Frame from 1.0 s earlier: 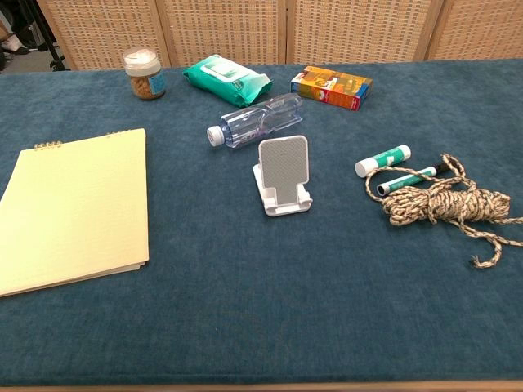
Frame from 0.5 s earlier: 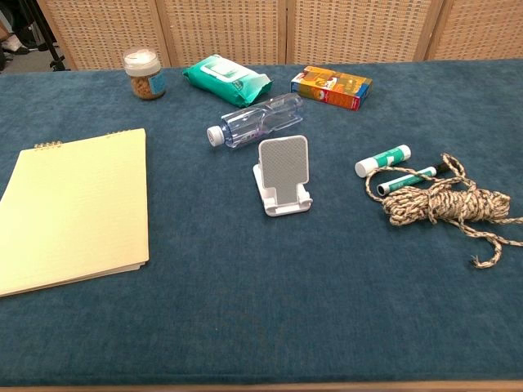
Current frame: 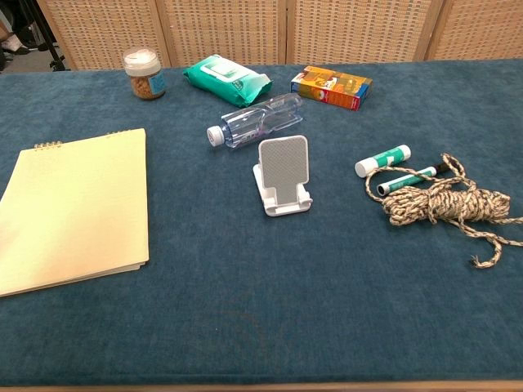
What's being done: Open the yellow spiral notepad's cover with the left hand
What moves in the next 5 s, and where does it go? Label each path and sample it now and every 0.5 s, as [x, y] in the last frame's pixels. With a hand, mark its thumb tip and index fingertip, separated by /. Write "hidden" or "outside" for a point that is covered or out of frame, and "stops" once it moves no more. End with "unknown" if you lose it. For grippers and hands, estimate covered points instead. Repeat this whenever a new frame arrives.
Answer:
yellow spiral notepad: [74, 210] [74, 210] [73, 210] [73, 210] [72, 208] [72, 208] [71, 211] [70, 221] [68, 232] [63, 193] [60, 165]
left hand: outside [10, 234]/[7, 194] [12, 247]/[10, 205] [7, 247]/[4, 202] [2, 254]/[1, 200] [0, 254]/[1, 199] outside outside outside outside outside

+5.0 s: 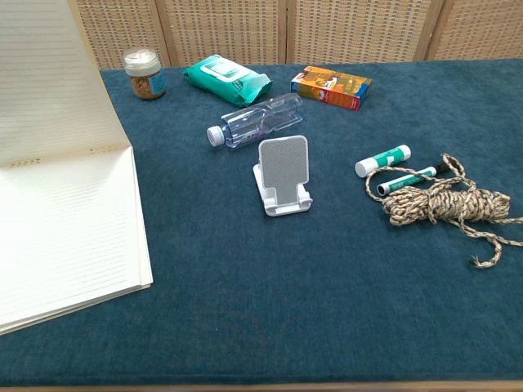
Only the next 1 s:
yellow spiral notepad: [60, 165] [61, 163] [69, 200]

